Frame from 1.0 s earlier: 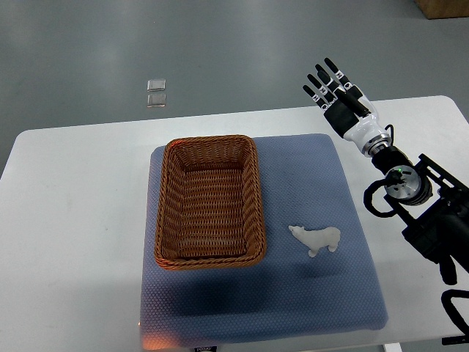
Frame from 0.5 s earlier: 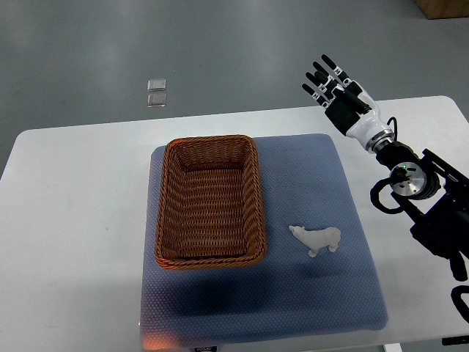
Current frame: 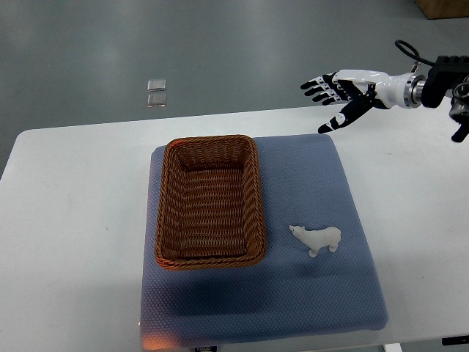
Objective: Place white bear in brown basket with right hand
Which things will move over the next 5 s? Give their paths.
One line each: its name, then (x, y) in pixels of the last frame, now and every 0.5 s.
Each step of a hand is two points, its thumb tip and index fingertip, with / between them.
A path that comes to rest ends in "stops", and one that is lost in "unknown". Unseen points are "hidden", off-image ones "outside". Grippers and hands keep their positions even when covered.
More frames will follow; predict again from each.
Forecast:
white toy bear: (316, 240) (316, 240) (316, 240) (316, 240) (316, 240) (316, 240) (316, 240) (316, 241) (324, 187) (302, 133) (232, 139)
black and white robot hand: (320, 131)/(302, 87) (332, 150)/(295, 109) (325, 176)/(284, 133) (326, 208)/(296, 168) (328, 240)/(300, 208) (331, 252)/(305, 222) (325, 249)/(304, 228) (320, 249)/(304, 230) (327, 194)/(314, 174) (306, 141)/(293, 121) (235, 146)/(222, 127)

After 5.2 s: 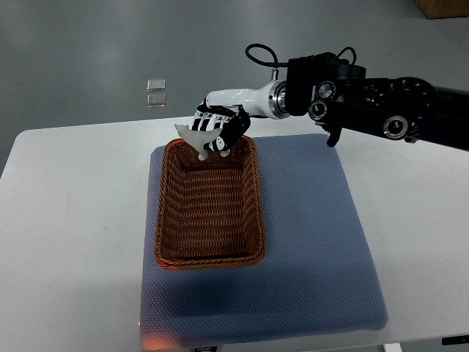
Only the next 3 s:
white toy bear: (203, 141) (195, 175) (191, 198) stops
black and white robot hand: (206, 147)/(193, 130) (198, 182)/(186, 165) (196, 198)/(184, 178) (209, 179)/(193, 149) (238, 127)/(230, 89) (311, 70)/(314, 37) (373, 77)/(371, 51)

